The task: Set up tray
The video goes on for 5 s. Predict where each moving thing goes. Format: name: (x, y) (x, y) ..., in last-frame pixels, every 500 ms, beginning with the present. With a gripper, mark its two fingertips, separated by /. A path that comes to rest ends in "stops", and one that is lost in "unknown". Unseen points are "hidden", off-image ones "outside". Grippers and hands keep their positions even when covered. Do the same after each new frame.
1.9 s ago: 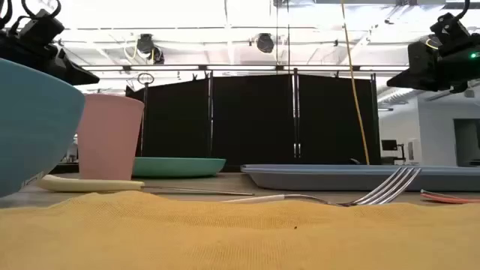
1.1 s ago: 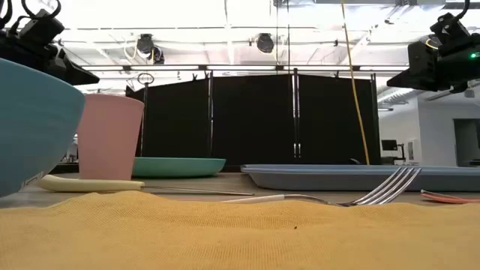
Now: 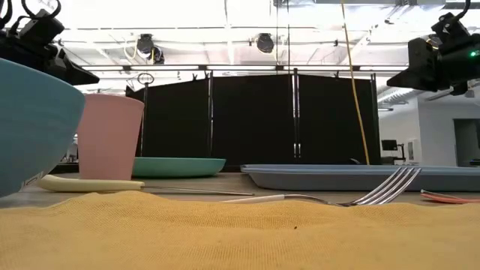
robot's left gripper: (100, 79)/(100, 80) (100, 79)/(100, 80) (100, 79)/(100, 80) (100, 79)/(100, 80) (102, 77)/(103, 78) (104, 75)/(104, 76) (107, 67)/(107, 68) (110, 55)/(109, 55) (105, 39)/(104, 38) (105, 32)/(104, 31) (105, 36)/(104, 35)
robot's right gripper: (389, 85)/(389, 85) (382, 81)/(382, 81) (382, 81)/(382, 81) (382, 81)/(382, 81) (377, 78)/(377, 78) (372, 77)/(372, 77) (363, 88)/(363, 88) (356, 81)/(356, 81) (344, 68)/(344, 68) (299, 80)/(298, 82) (253, 103)/(251, 103)

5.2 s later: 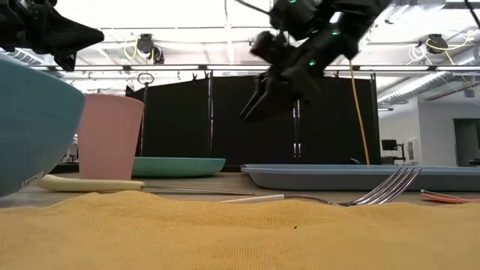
teal plate: (173, 167) (173, 167) (173, 167) (173, 167) (176, 165) (187, 159) (187, 153) (195, 135) (216, 124) (250, 132) (282, 144)
robot's left gripper: (105, 38)/(104, 36) (106, 41)/(105, 39) (107, 42)/(107, 41) (109, 46)/(108, 45) (109, 49)/(108, 48) (109, 50)/(108, 48) (109, 50)/(108, 49) (109, 51)/(108, 49) (108, 54)/(108, 53) stops
robot's right gripper: (244, 121)/(240, 118) (214, 143)/(210, 137) (212, 156)/(208, 148) (205, 168)/(202, 160) (204, 170)/(202, 165) (202, 167)/(202, 166) (200, 163)/(200, 163) (204, 152)/(204, 152) (221, 133)/(221, 132) (247, 140)/(247, 140) (279, 138)/(279, 138)

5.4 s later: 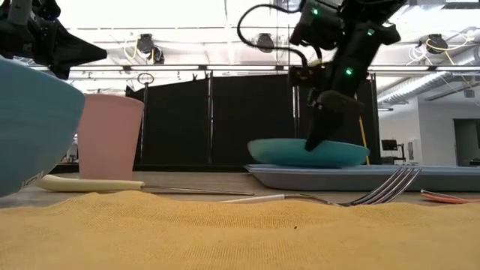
teal plate: (308, 153) (330, 160) (341, 163) (343, 166) (346, 167) (349, 163) (351, 164) (353, 166) stops
robot's right gripper: (308, 149)/(308, 149) (330, 159)/(330, 159) (339, 162)/(339, 162) (342, 170)/(342, 170) (350, 172)/(350, 172) (355, 175)/(355, 175) (354, 175)/(354, 174) (356, 170)/(355, 170) (355, 169)/(355, 169) (354, 168)/(352, 169) (338, 153)/(335, 155)

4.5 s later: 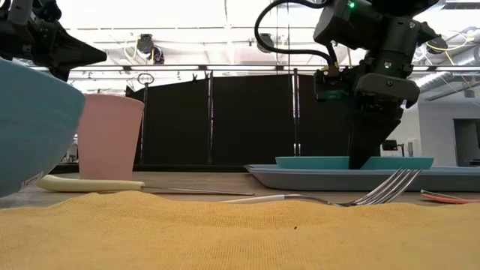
pink cup: (108, 138) (108, 138) (108, 138) (108, 138) (108, 138) (108, 138) (108, 138) (109, 138) (110, 137) (125, 139) (137, 125)
robot's right gripper: (354, 168)/(352, 169) (338, 153)/(335, 155) (270, 83)/(263, 88) (227, 38)/(219, 41) (168, 47)/(162, 45) (137, 70)/(132, 66) (127, 80)/(124, 75) (131, 91)/(127, 86) (128, 106)/(125, 102) (129, 106)/(129, 106) (137, 95)/(137, 95)

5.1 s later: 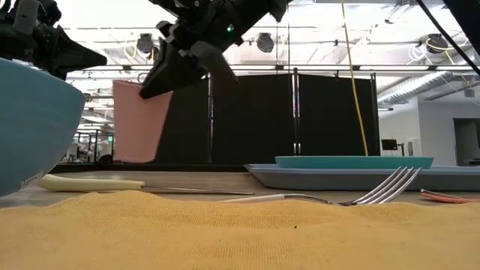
pink cup: (139, 121) (199, 89) (257, 87) (340, 88) (404, 101) (458, 121) (478, 134) (478, 138) stops
robot's right gripper: (143, 91)/(143, 91) (200, 59)/(200, 59) (258, 55)/(258, 55) (339, 53)/(339, 53) (405, 53)/(405, 53) (459, 79)/(459, 79) outside outside (478, 101)/(478, 101) outside outside

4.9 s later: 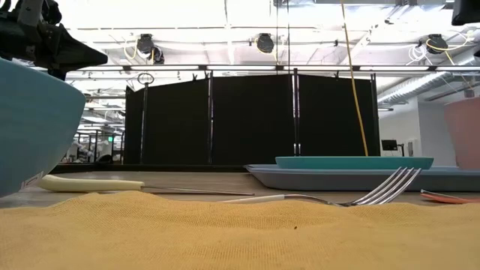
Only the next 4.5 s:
robot's right gripper: outside outside (463, 73)/(458, 76) (407, 45)/(404, 48) outside outside outside outside (121, 1)/outside (53, 39)/(37, 22)

